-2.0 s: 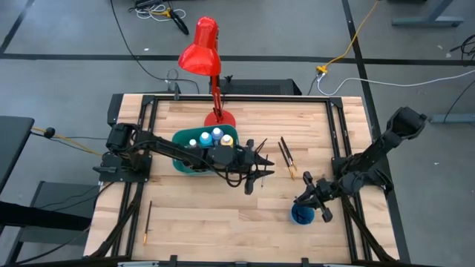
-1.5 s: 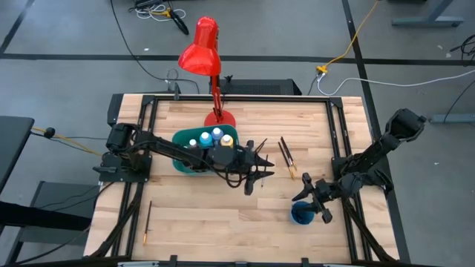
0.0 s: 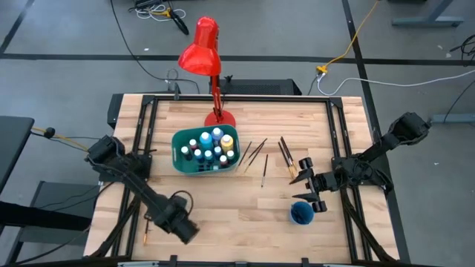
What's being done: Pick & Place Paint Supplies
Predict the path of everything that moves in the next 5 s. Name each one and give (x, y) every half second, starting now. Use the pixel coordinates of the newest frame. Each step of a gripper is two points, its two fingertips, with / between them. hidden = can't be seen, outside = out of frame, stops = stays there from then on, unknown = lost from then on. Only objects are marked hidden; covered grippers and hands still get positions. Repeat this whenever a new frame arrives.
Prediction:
robot's left gripper: (167, 225)/(175, 229) (142, 236)/(151, 241) (140, 244)/(149, 250) (148, 248)/(155, 253) (157, 245)/(162, 249) (141, 234)/(148, 238) (143, 237)/(150, 240) (143, 234)/(149, 237) (144, 224)/(151, 227) (148, 211)/(155, 214) (159, 215)/(165, 217)

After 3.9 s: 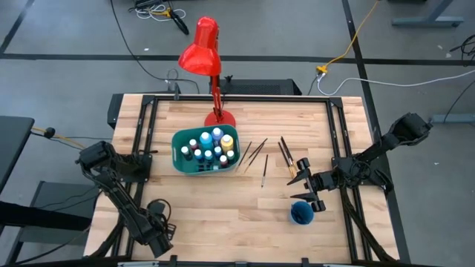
long paintbrush with orange tip: hidden hidden hidden hidden (173, 232) hidden hidden hidden hidden (195, 214) (200, 209)
robot's left gripper: (140, 228)/(147, 230) (146, 210)/(153, 213) (153, 214)/(160, 216) (175, 214)/(178, 215) (184, 206)/(186, 208) (180, 233)/(183, 235) (177, 248)/(181, 250) (175, 244)/(180, 246) (176, 237)/(177, 237) (189, 218)/(190, 219) (198, 207)/(199, 209)
robot's right gripper: (290, 197)/(286, 185) (290, 197)/(286, 185) (291, 199)/(287, 187) (290, 198)/(286, 187) (290, 198)/(286, 186) (289, 197)/(285, 185) (289, 197)/(285, 186) (289, 197)/(285, 186) (289, 197)/(285, 186) (276, 196)/(273, 185) (244, 198)/(240, 188)

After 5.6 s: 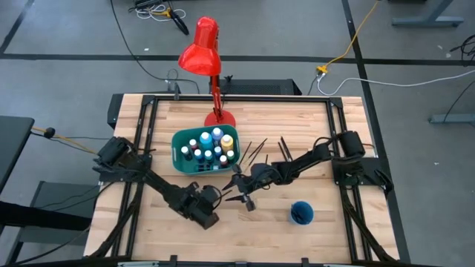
long paintbrush with orange tip: (213, 202) (224, 198) (225, 197) (226, 198) (227, 198) (235, 197) (256, 191) (284, 184) (295, 179) stops
robot's left gripper: (210, 201)/(211, 203) (219, 197)/(220, 199) (223, 200)/(224, 202) (226, 201)/(226, 203) (227, 202)/(228, 204) (227, 200)/(230, 205) (233, 183)/(235, 188) (245, 170)/(248, 175) (268, 168)/(269, 175) (288, 171)/(288, 179) (289, 176)/(289, 178)
robot's right gripper: (225, 200)/(222, 190) (228, 198)/(225, 189) (230, 198)/(228, 190) (232, 200)/(232, 197) (233, 200)/(232, 199) (238, 197)/(238, 196) (253, 190)/(253, 189) (283, 185)/(282, 183) (291, 185)/(290, 183) (288, 180)/(287, 179) (288, 181)/(287, 180)

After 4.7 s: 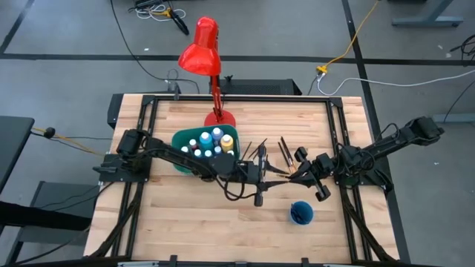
long paintbrush with orange tip: (297, 177) (291, 178) (285, 178) (283, 176) (285, 175) (298, 187) (304, 200) (300, 206) (299, 211) stops
robot's left gripper: (289, 173)/(289, 181) (289, 176)/(289, 178) (286, 175)/(286, 177) (284, 175)/(284, 177) (284, 172)/(284, 178) (282, 177)/(282, 184) (279, 180)/(280, 187) (280, 180)/(280, 187) (280, 180)/(280, 187) (275, 178)/(276, 185) (259, 162)/(261, 169)
robot's right gripper: (289, 181)/(288, 179) (286, 182)/(284, 178) (280, 180)/(278, 173) (278, 176)/(278, 175) (279, 175)/(278, 174) (292, 179)/(291, 178) (299, 207)/(298, 205) (294, 215)/(292, 212) (295, 217)/(290, 211) (290, 196)/(286, 187) (280, 165)/(277, 156)

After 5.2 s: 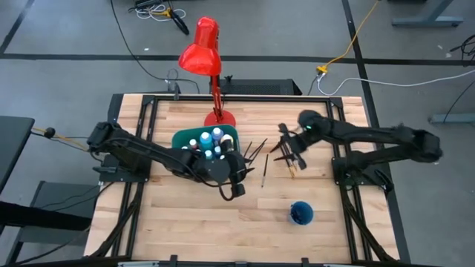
paintbrush with silver ferrule: (264, 171) (264, 171) (264, 171) (265, 171) (266, 173) (263, 174) (262, 175) (260, 175) hidden hidden (226, 210)
robot's left gripper: (253, 160)/(255, 167) (236, 157)/(238, 163) (227, 152)/(229, 158) (226, 152)/(229, 159) (227, 152)/(229, 159) (227, 155)/(229, 162) (228, 159)/(230, 165) (228, 161)/(230, 168) (229, 161)/(231, 168) (229, 163)/(231, 170) (235, 181)/(236, 187)
robot's right gripper: (274, 160)/(270, 153) (266, 170)/(262, 166) (265, 174)/(261, 169) (265, 176)/(261, 171) (264, 180)/(262, 177) (260, 180)/(258, 177) (251, 186)/(249, 182) (249, 184)/(248, 183) (248, 184)/(248, 183) (259, 191)/(259, 191) (256, 192)/(253, 186)

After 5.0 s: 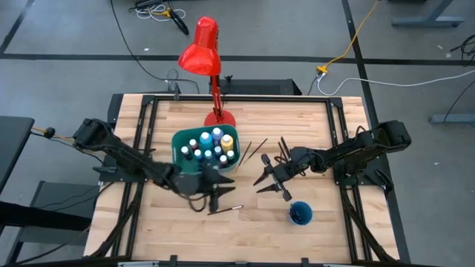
robot's left gripper: (235, 181)/(236, 187) (244, 196)/(245, 201) (238, 205)/(240, 209) (235, 204)/(237, 207) (241, 209)/(242, 213) (239, 211)/(241, 214) (239, 213)/(239, 213) (241, 208)/(241, 208) (244, 198)/(245, 199) (247, 189)/(247, 189) (253, 180)/(253, 180)
robot's right gripper: (256, 192)/(253, 186) (253, 186)/(249, 176) (253, 186)/(249, 177) (253, 186)/(250, 177) (253, 186)/(249, 177) (253, 185)/(250, 176) (252, 184)/(249, 175) (251, 181)/(248, 172) (249, 173)/(247, 164) (246, 184)/(242, 175) (232, 192)/(228, 183)

